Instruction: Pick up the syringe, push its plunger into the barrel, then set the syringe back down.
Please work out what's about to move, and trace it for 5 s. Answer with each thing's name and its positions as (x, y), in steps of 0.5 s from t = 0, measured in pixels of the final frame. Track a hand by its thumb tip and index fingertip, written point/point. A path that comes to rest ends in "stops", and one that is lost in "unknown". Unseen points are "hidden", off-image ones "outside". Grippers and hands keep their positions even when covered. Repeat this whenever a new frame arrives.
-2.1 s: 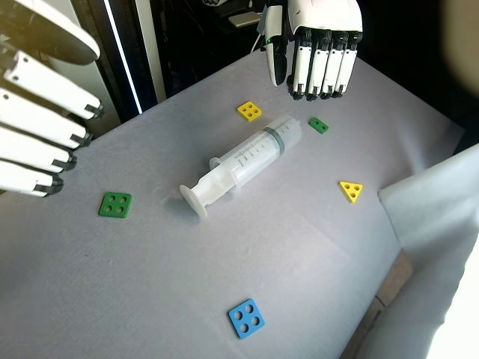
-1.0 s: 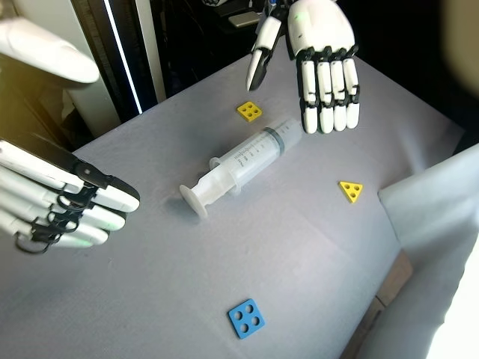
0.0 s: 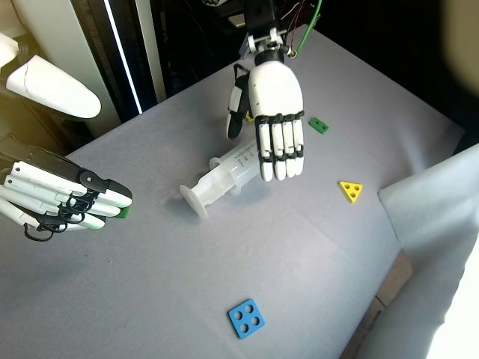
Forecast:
large translucent plastic syringe: (244, 163) (246, 165) (246, 165) (241, 162) (241, 160) (244, 157) (250, 151) (246, 149) (246, 148) (252, 149) (264, 146)
left robot hand: (99, 109)/(131, 197) (98, 104)/(134, 192) (91, 121)/(133, 204) (88, 143)/(130, 222) (89, 151)/(129, 224) (68, 181)/(110, 246) (63, 224)/(99, 283) (134, 189)/(154, 254) (176, 165)/(187, 228) (213, 155)/(214, 220) (249, 137)/(244, 207)
right robot hand: (231, 138)/(267, 180) (235, 149)/(269, 190) (238, 152)/(271, 192) (239, 147)/(263, 178) (236, 145)/(260, 176) (241, 138)/(268, 177) (247, 132)/(276, 174) (244, 130)/(272, 173) (244, 129)/(273, 173) (249, 131)/(280, 172) (257, 131)/(289, 171)

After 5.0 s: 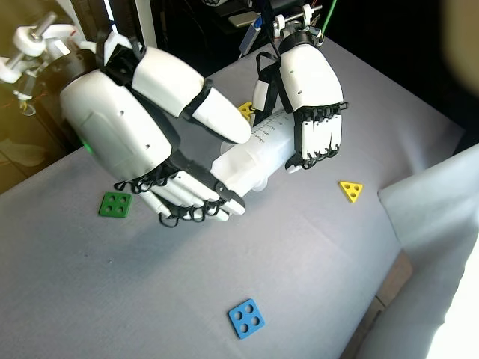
large translucent plastic syringe: (264, 146) (278, 141) (279, 141) (261, 141) (257, 142) (241, 143) (233, 146) (233, 150) (234, 154) (238, 164) (247, 182)
left robot hand: (249, 137)/(244, 207) (290, 109)/(281, 179) (290, 102)/(283, 173) (206, 126)/(207, 208) (163, 110)/(189, 212) (119, 64)/(173, 140) (112, 52)/(172, 133) (111, 54)/(169, 143) (109, 56)/(165, 154) (110, 52)/(167, 149) (113, 44)/(171, 132)
right robot hand: (257, 131)/(289, 171) (264, 130)/(299, 168) (264, 129)/(299, 168) (244, 128)/(273, 171) (239, 128)/(267, 171) (228, 132)/(248, 172) (219, 137)/(237, 174) (221, 140)/(237, 178) (225, 143)/(239, 184) (225, 143)/(244, 189) (222, 130)/(245, 180)

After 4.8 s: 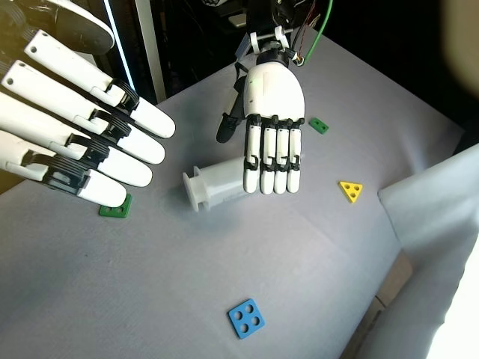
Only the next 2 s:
large translucent plastic syringe: (245, 177) (251, 189) stops
left robot hand: (112, 44)/(174, 131) (113, 44)/(168, 134) (110, 55)/(144, 123) (107, 66)/(121, 112) (108, 64)/(122, 110)
right robot hand: (222, 141)/(250, 191) (222, 114)/(237, 163) (227, 67)/(239, 98) (231, 20)/(242, 33) (233, 20)/(244, 34)

